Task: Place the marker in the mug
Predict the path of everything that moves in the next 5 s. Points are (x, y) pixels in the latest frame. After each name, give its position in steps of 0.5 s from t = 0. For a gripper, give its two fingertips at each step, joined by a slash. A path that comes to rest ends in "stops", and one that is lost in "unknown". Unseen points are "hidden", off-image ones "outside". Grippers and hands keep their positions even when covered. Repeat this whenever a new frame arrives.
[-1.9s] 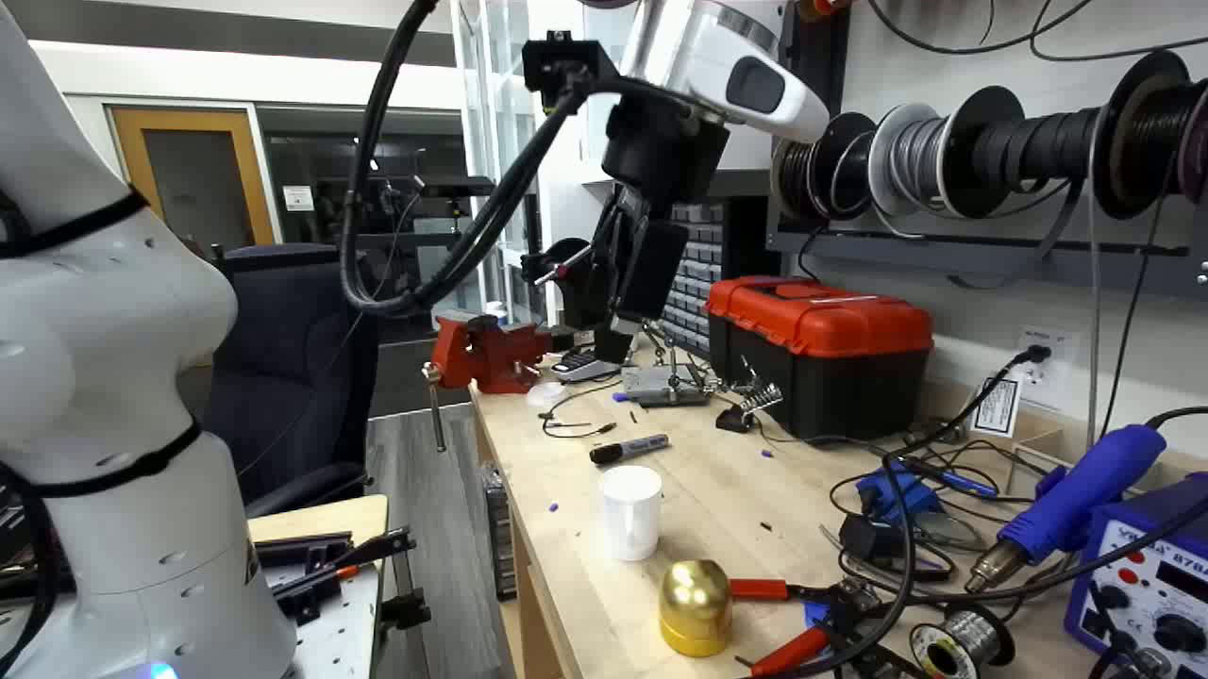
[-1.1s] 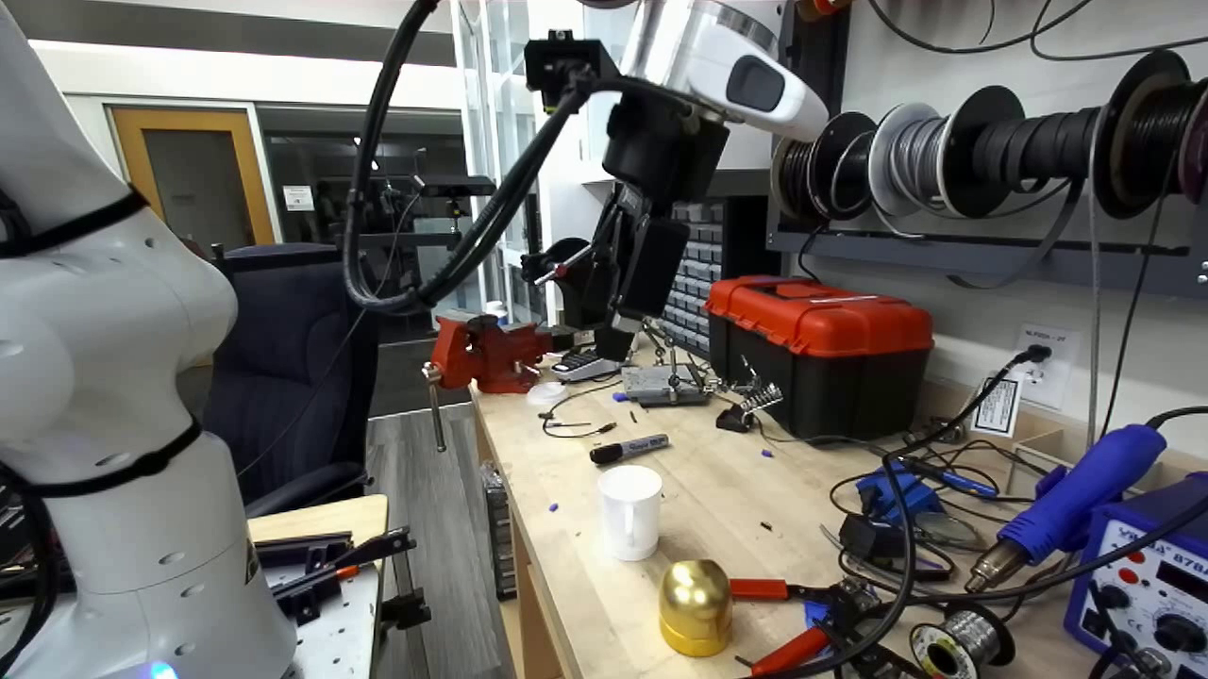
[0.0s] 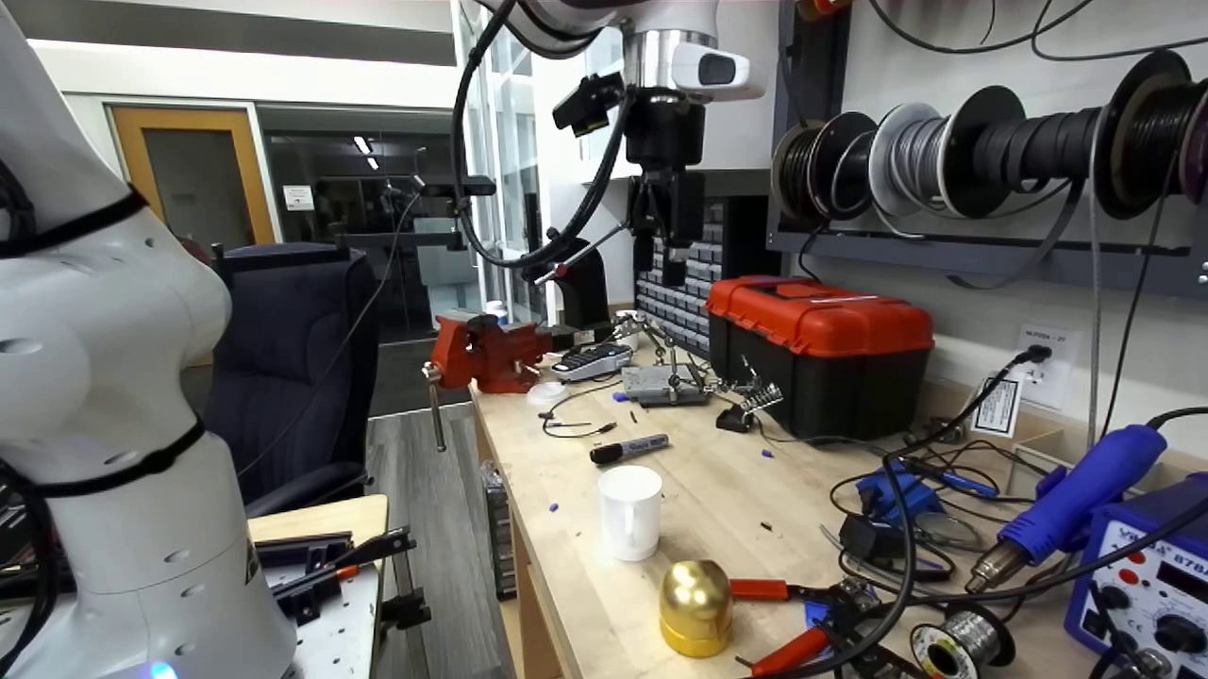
gripper: (674, 287)/(646, 273) (662, 297)/(635, 288) (660, 303)/(633, 294) (656, 322)/(626, 311) (660, 339)/(628, 328) (671, 361)/(639, 347) (668, 402)/(637, 385) (668, 408)/(637, 390) (665, 418)/(634, 400) (660, 437)/(629, 417) (663, 448)/(632, 427)

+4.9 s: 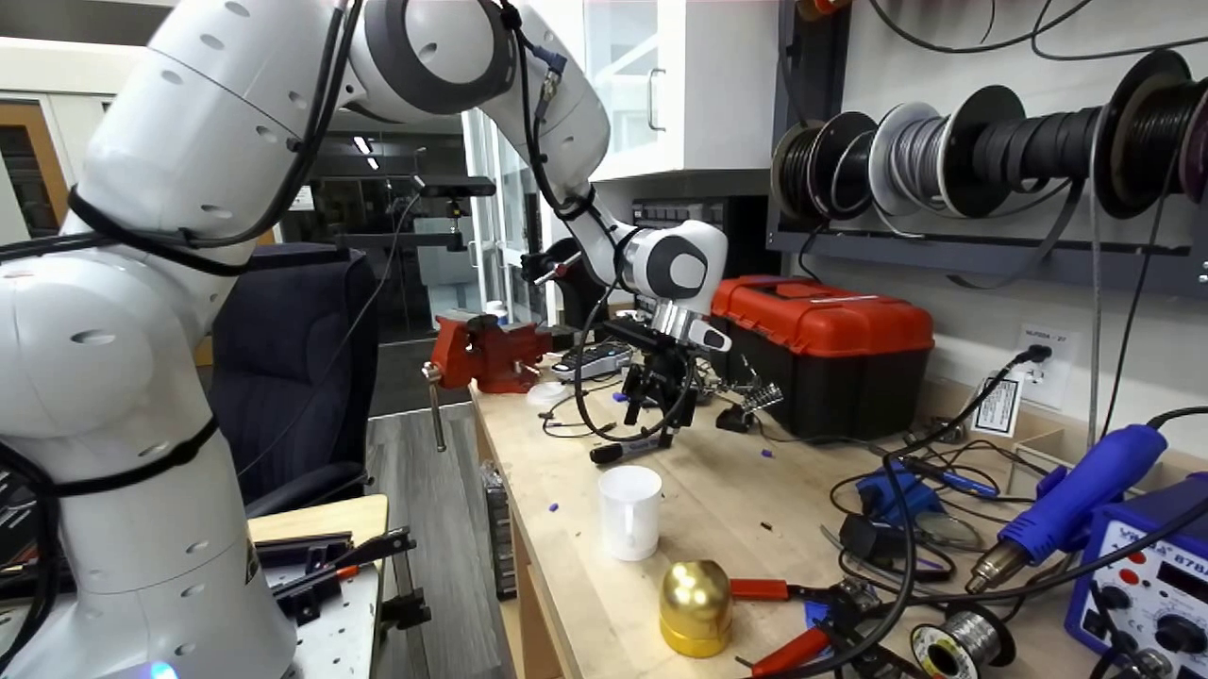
black and grey marker: (630, 447) (630, 447) (630, 449) (631, 448) (632, 424) (631, 418) (625, 413) (626, 399) (645, 413) (663, 432) (666, 445)
gripper: (663, 446)/(631, 426) (660, 455)/(637, 440) (655, 448)/(649, 444) (658, 448)/(652, 444) (664, 424)/(659, 421) (670, 408)/(664, 404) (667, 405)/(663, 400) (672, 385)/(668, 380) (693, 395)/(689, 390) (709, 413)/(705, 408) (711, 425)/(708, 420)

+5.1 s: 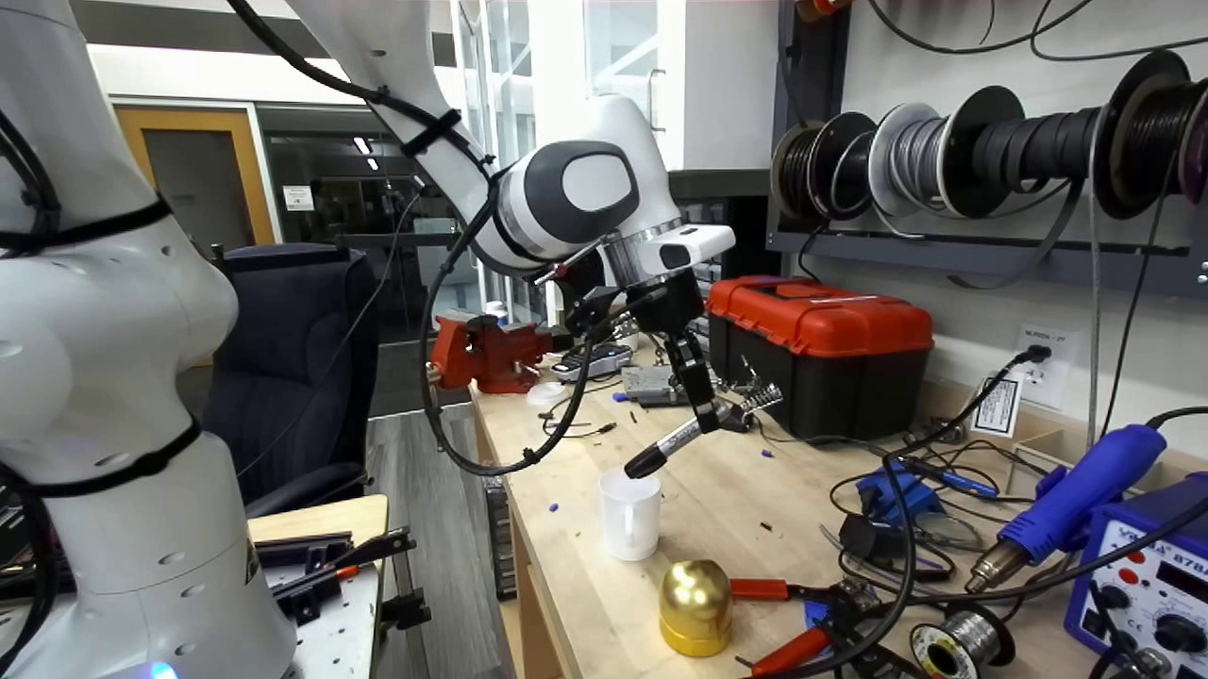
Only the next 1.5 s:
black and grey marker: (666, 447) (657, 460) (648, 474) (642, 483)
gripper: (710, 427)/(708, 422) (692, 449)/(691, 444) (683, 459)/(683, 447) (683, 459)/(683, 447)

